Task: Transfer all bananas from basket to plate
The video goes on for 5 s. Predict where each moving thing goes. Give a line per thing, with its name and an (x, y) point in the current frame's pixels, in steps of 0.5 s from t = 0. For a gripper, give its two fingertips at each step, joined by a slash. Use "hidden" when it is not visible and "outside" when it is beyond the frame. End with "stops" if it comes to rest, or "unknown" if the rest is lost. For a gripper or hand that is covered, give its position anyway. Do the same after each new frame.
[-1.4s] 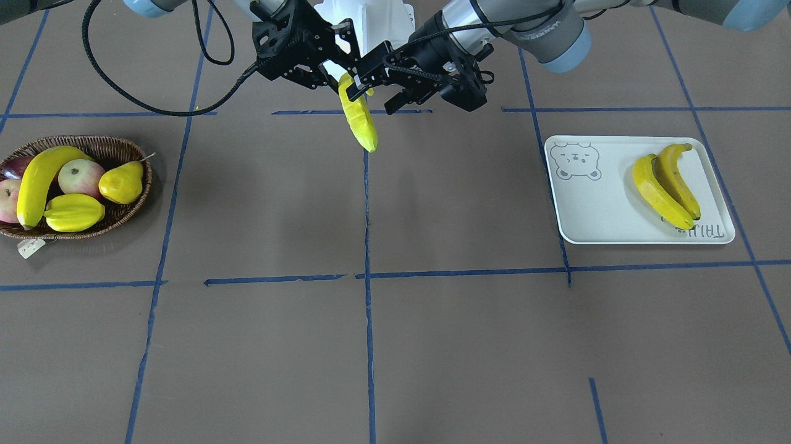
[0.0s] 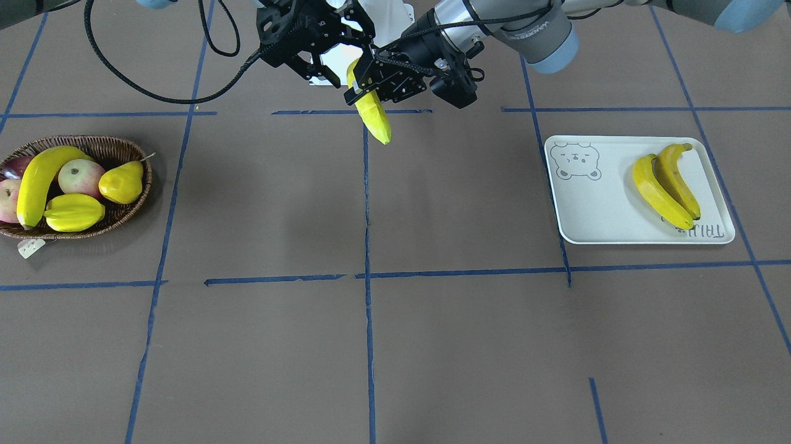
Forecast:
light yellow banana: (370, 106) (444, 127) (518, 148) (592, 169) (613, 182) (626, 191) stops
robot's left gripper: (360, 107)/(346, 101) (381, 123)/(368, 119) (479, 168)/(466, 170) (587, 179)/(575, 183) (621, 183)/(608, 189) (633, 184)/(609, 194) (618, 168)/(584, 179) (586, 160)/(552, 170) (572, 160)/(537, 170) stops
robot's right gripper: (378, 65)/(345, 85) (376, 54)/(334, 81) (349, 53)/(307, 79) (330, 64)/(289, 87) (324, 70)/(282, 91) (312, 77)/(270, 96) (237, 106)/(194, 115) (144, 114)/(102, 116) (79, 136)/(40, 135) (61, 154)/(23, 150) (60, 160)/(23, 155)

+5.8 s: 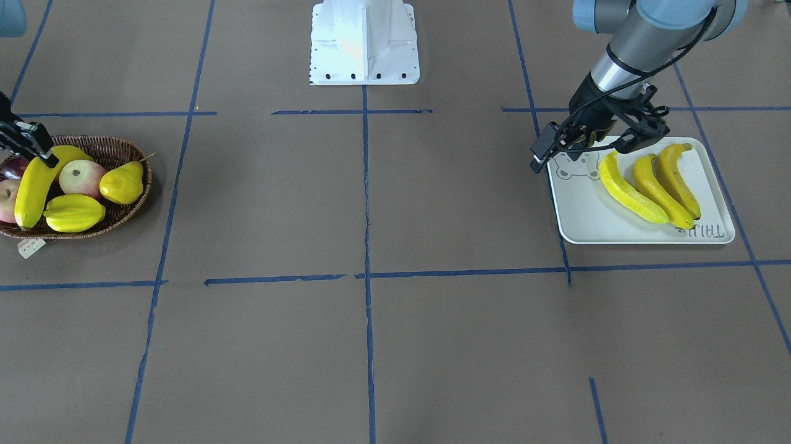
thick yellow banana: (38, 181) (17, 151) (124, 161) (250, 156) (340, 131) (360, 117) (380, 104) (385, 100) (385, 99) (398, 104) (447, 124)
robot's left gripper: (569, 159)/(535, 170) (568, 159)/(534, 170) (557, 158)/(522, 167) (510, 148)/(474, 155) (448, 123)/(412, 125) (416, 116)/(380, 114) (406, 115)/(370, 114) (402, 112)/(365, 110) (398, 111)/(363, 109) (384, 112)/(369, 111) (388, 116)/(374, 115)
robot's right gripper: (55, 165)/(39, 163) (20, 146)/(5, 146) (95, 147)/(80, 152) (282, 134)/(266, 142) (352, 107)/(336, 116) (371, 96)/(355, 106) (385, 76)/(370, 88) (387, 73)/(371, 85) (387, 73)/(371, 84) (388, 71)/(370, 84) (393, 53)/(356, 82)

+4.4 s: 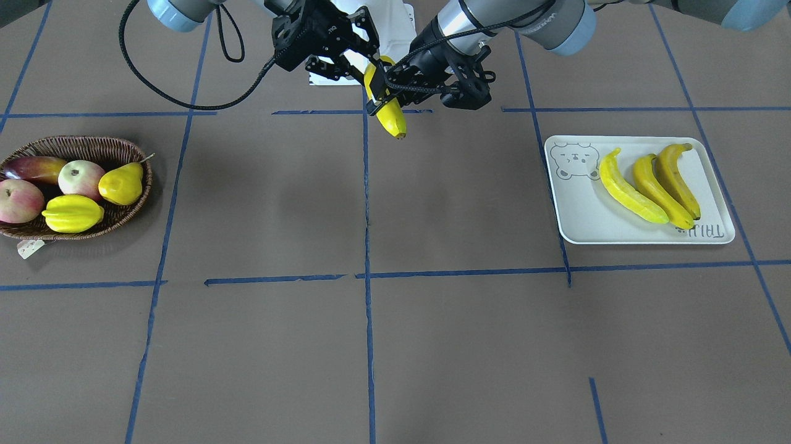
thick yellow banana: (386, 99) (434, 119) (482, 139) (530, 160) (553, 170) (574, 180) (582, 185) (584, 188) stops
robot's left gripper: (389, 112)/(366, 110) (384, 112)/(370, 111) (430, 144)/(417, 145) (532, 175)/(518, 179) (589, 180)/(576, 185) (598, 188)/(585, 193) (609, 182)/(575, 195) (657, 175)/(615, 183) (775, 147)/(721, 151) outside outside
robot's right gripper: (387, 72)/(371, 84) (393, 57)/(359, 83) (382, 56)/(344, 85) (343, 77)/(304, 102) (294, 111)/(255, 129) (258, 125)/(219, 140) (202, 147)/(156, 161) (51, 165)/outside outside outside outside

